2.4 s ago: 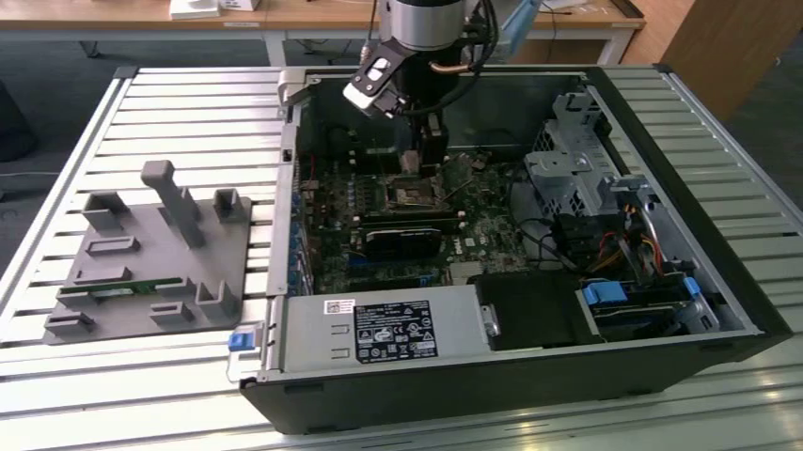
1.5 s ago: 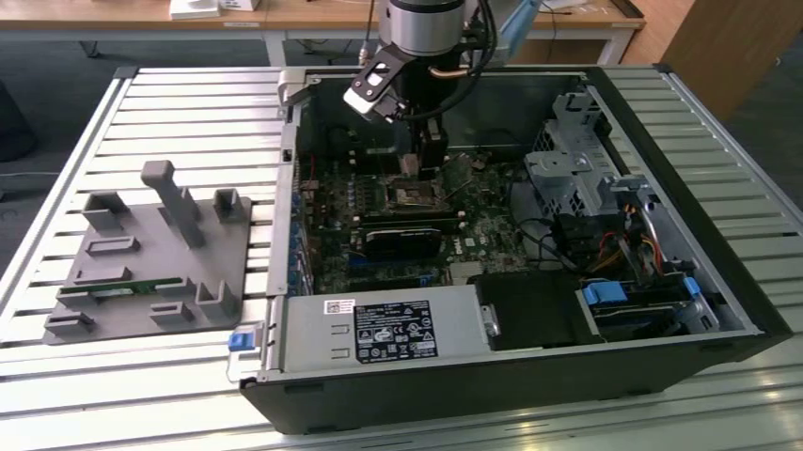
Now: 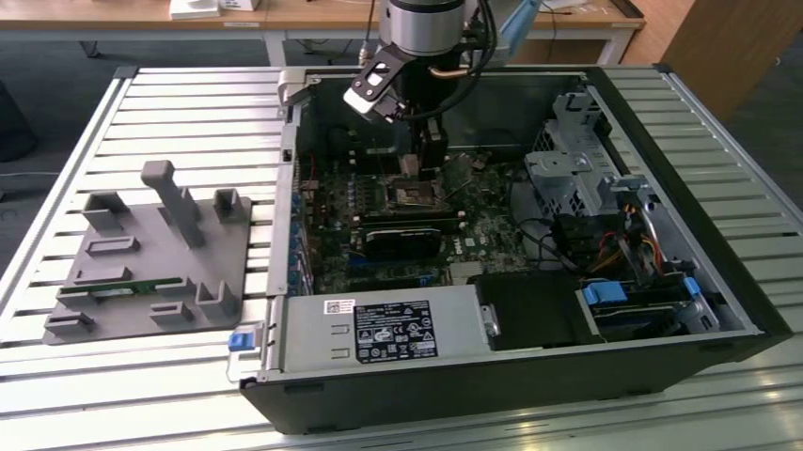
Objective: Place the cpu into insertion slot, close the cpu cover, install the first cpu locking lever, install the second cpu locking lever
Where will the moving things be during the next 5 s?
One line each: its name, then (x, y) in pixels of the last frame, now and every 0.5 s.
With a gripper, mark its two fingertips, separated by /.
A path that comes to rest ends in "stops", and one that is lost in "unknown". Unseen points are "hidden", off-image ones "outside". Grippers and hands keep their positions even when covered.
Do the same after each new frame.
square silver CPU: (419, 164) (418, 168) (418, 171) (418, 171) (418, 172) (418, 173) (418, 175) (417, 179) stops
gripper: (426, 188)/(419, 166) (425, 193)/(419, 171) (425, 194)/(418, 172) (425, 195)/(418, 173) (425, 196)/(418, 174) (424, 197)/(418, 175) (424, 198)/(418, 176) (424, 198)/(418, 177) (422, 207)/(417, 185) stops

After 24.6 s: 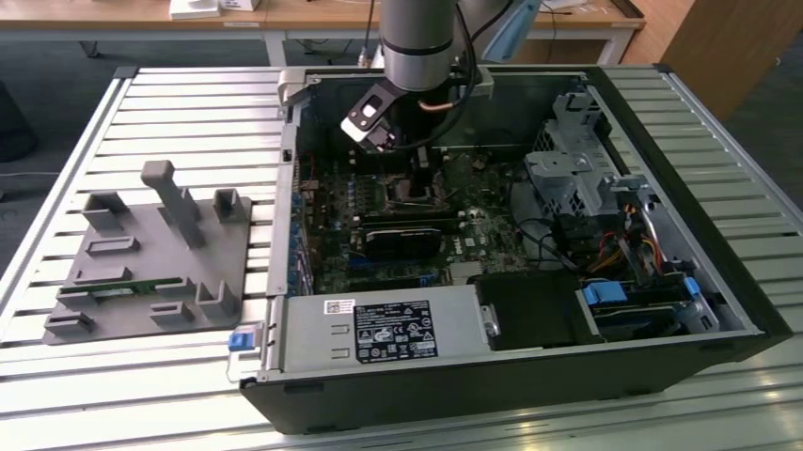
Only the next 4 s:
gripper: (418, 207)/(413, 184) (417, 201)/(414, 188) (416, 195)/(415, 191) (416, 191)/(416, 191) (416, 190)/(416, 190) (416, 189)/(416, 189) (416, 187)/(416, 187) stops

